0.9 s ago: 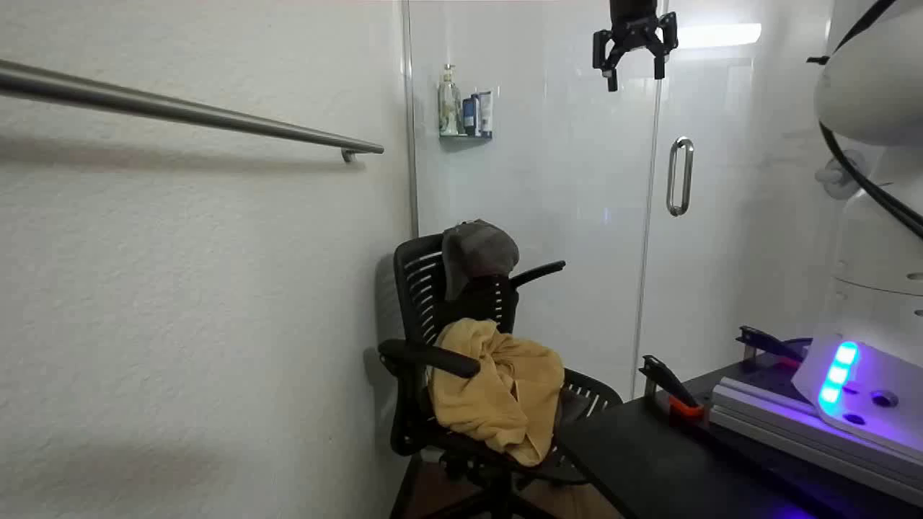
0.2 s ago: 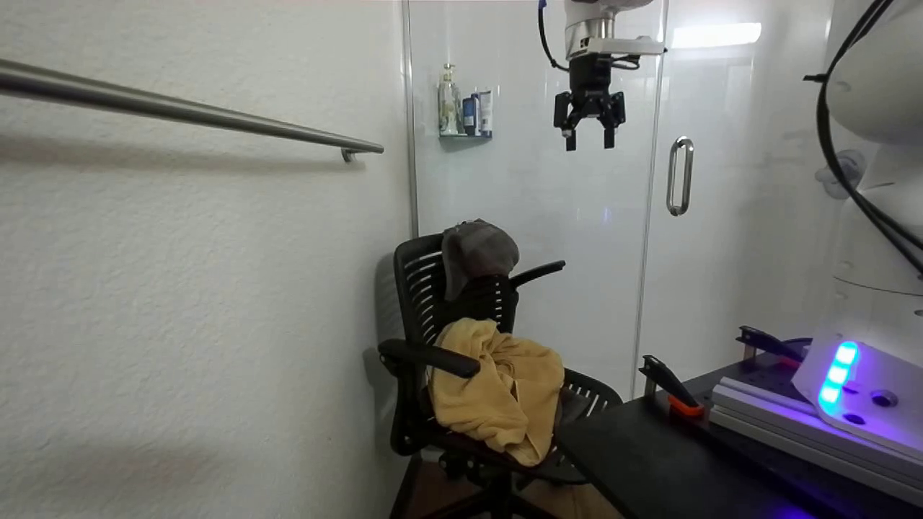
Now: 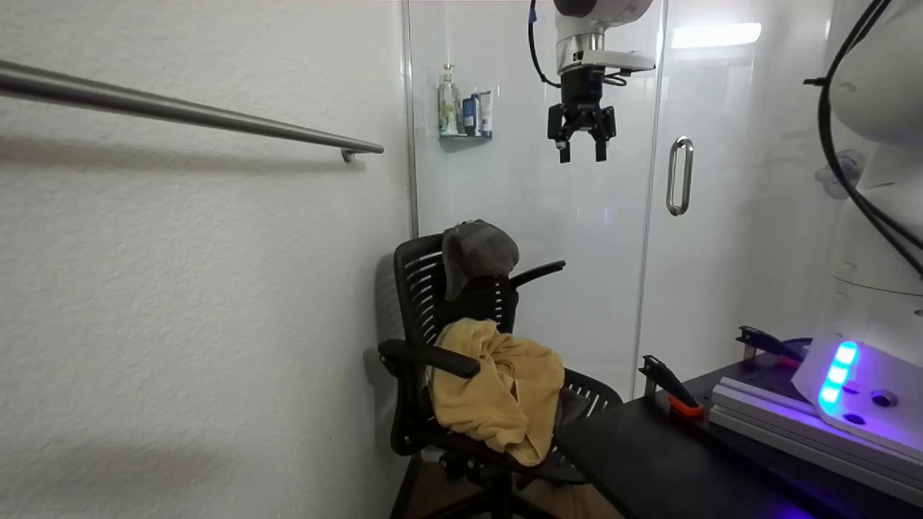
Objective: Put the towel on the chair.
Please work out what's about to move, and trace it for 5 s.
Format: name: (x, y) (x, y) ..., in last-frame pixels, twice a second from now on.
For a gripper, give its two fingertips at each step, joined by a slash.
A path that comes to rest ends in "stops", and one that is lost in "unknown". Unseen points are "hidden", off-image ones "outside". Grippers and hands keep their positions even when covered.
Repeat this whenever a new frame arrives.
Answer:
gripper: (599, 161)/(567, 162) (595, 155)/(564, 157) (584, 230)/(558, 224) (562, 242)/(538, 242) (563, 237)/(539, 238) (537, 245)/(514, 257) (516, 253)/(498, 272) (514, 255)/(498, 275) (496, 257)/(482, 278) (488, 266)/(479, 280) (484, 273)/(483, 275)

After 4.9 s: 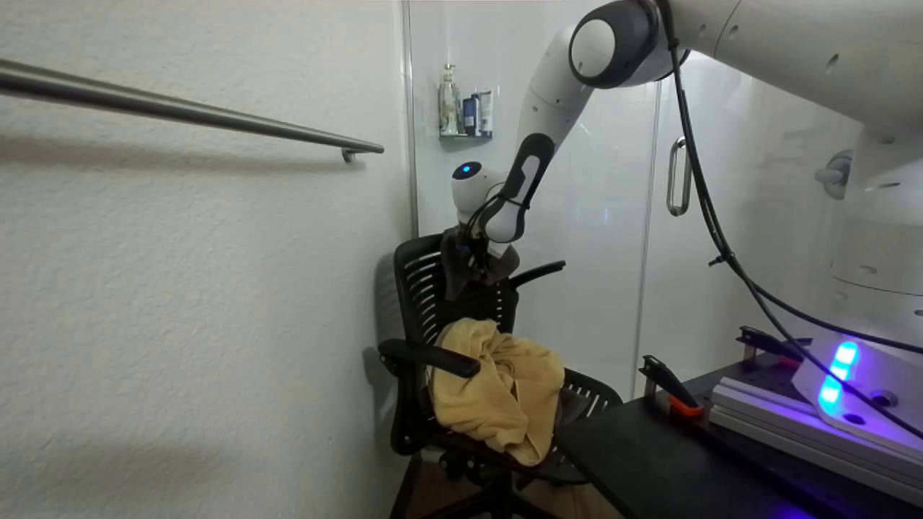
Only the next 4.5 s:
dark grey towel: (477, 262) (476, 259) (482, 240) (498, 197) (513, 154) (512, 156) (500, 188) (497, 234) (505, 297) (513, 360)
gripper: (485, 272)/(482, 276) (485, 276)/(484, 277) (499, 228)/(498, 229) (498, 142)/(497, 144) (515, 26)/(513, 28) outside (533, 78)/(531, 79) (498, 144)/(496, 144) (507, 244)/(503, 243) (523, 304)/(501, 304)

